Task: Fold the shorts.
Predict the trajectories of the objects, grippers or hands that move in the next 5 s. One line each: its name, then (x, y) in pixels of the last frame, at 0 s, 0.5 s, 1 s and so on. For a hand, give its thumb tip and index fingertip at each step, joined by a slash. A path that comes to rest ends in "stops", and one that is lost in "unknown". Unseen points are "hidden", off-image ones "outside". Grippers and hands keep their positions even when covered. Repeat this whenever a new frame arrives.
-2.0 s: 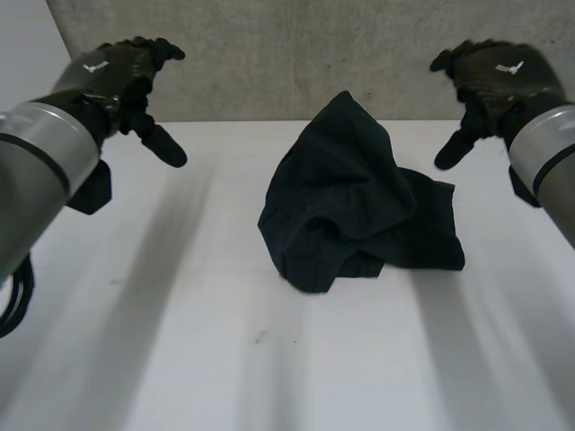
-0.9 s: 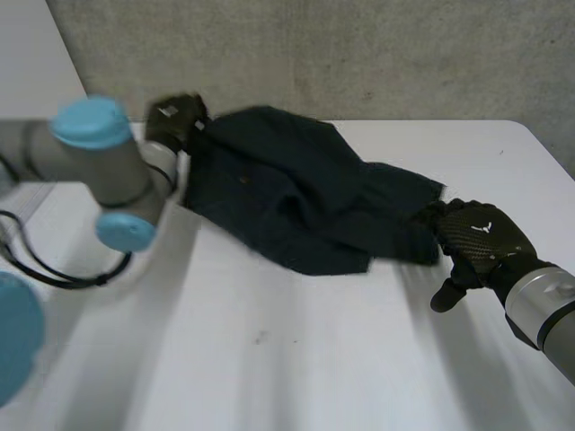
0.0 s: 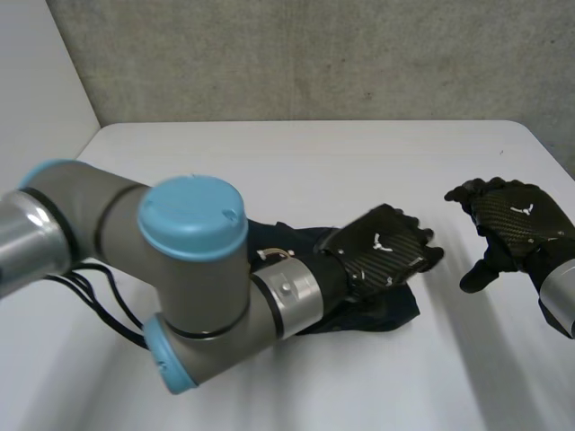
dark shorts: (279, 283) (271, 305) (271, 305) (184, 229) (283, 260) (287, 286) (317, 264) (375, 239) (408, 261) (412, 265) (364, 200)
left gloved robot hand: (409, 278)/(440, 253) (205, 265)/(217, 194) (155, 287)/(164, 247) (97, 85)/(106, 49) (388, 278)/(426, 223) (264, 201)/(291, 120) (205, 200)/(217, 130) (221, 226)/(234, 156) (274, 277)/(294, 210) (314, 298)/(329, 258) (296, 164)/(308, 118)
right gloved robot hand: (464, 286)/(447, 197) (409, 296)/(344, 214) (373, 328)/(327, 249) (396, 323)/(344, 238) (482, 252)/(462, 168) (411, 316)/(361, 223) (399, 329)/(365, 252) (468, 244)/(442, 194) (471, 339)/(429, 264) (472, 353)/(438, 296) (488, 227)/(466, 200)

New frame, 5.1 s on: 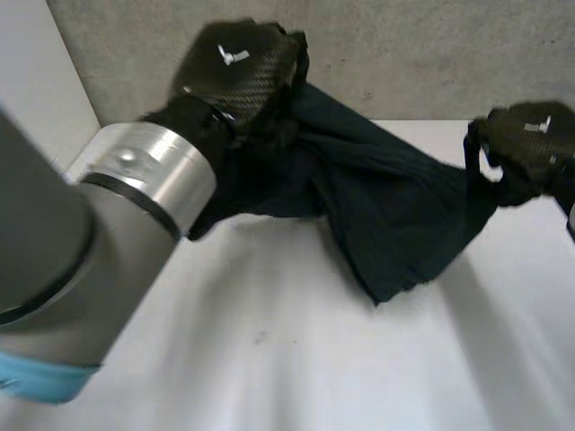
dark shorts: (352, 184) (334, 228) (316, 272) (337, 277) (358, 281) (360, 263) (350, 231) (333, 206) (289, 214) (268, 228) (267, 237)
left gloved robot hand: (289, 130)/(302, 81) (276, 184)/(288, 140) (262, 238)/(275, 199) (268, 244)/(279, 194) (274, 249)/(284, 189) (270, 231)/(281, 174) (261, 198)/(273, 152) (246, 167)/(260, 133) (212, 148)/(225, 123) (220, 153)/(220, 94) (235, 238)/(247, 161)
right gloved robot hand: (492, 196)/(473, 175) (443, 230)/(421, 202) (394, 265)/(370, 229) (389, 235)/(366, 204) (384, 205)/(361, 179) (390, 174)/(367, 145) (404, 142)/(380, 104) (410, 117)/(386, 74) (383, 121)/(360, 83) (340, 169)/(321, 114) (381, 274)/(347, 210)

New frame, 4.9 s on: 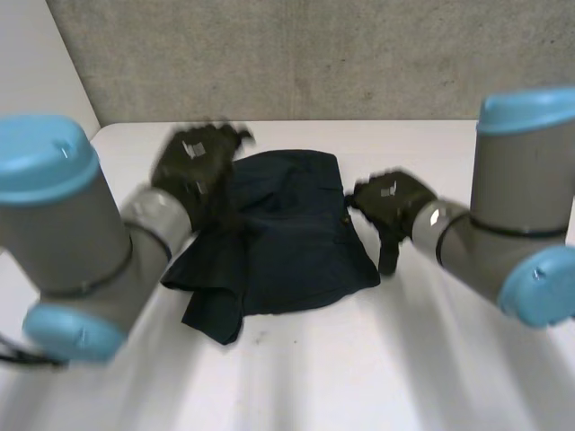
dark shorts: (268, 237) (262, 235) (271, 245) (280, 253) (286, 252) (293, 251) (304, 248) (310, 40) (319, 191) (316, 295) (310, 295)
left gloved robot hand: (238, 224)/(251, 137) (220, 292)/(230, 256) (207, 317)/(223, 271) (195, 327)/(216, 274) (194, 273)/(212, 229) (192, 218)/(207, 184) (205, 175)/(217, 148) outside (218, 249)/(232, 220) (214, 382)/(239, 346) (230, 229)/(253, 187)
right gloved robot hand: (386, 271)/(349, 200) (361, 284)/(342, 247) (386, 283)/(366, 245) (408, 277)/(386, 239) (419, 247)/(396, 212) (430, 217)/(406, 185) (426, 189)/(404, 163) outside (404, 242)/(379, 217) (463, 359)/(424, 323) (451, 356)/(416, 314)

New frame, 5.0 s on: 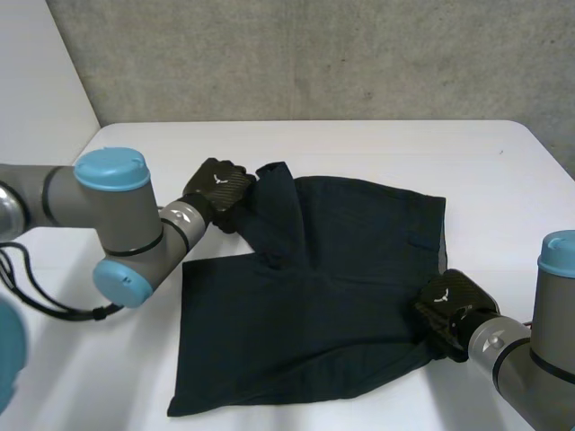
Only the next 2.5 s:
dark shorts: (310, 295) (308, 294) (304, 293) (304, 293) (309, 296) (346, 257)
left gloved robot hand: (230, 229)/(253, 187) (221, 235)/(240, 203) (193, 256)/(208, 226) (199, 359)/(222, 287) (182, 422)/(209, 368) (254, 193)/(270, 160)
right gloved robot hand: (451, 356)/(416, 314) (451, 357)/(416, 315) (451, 359)/(416, 317) (446, 354)/(412, 310) (473, 365)/(435, 316) (478, 256)/(453, 224)

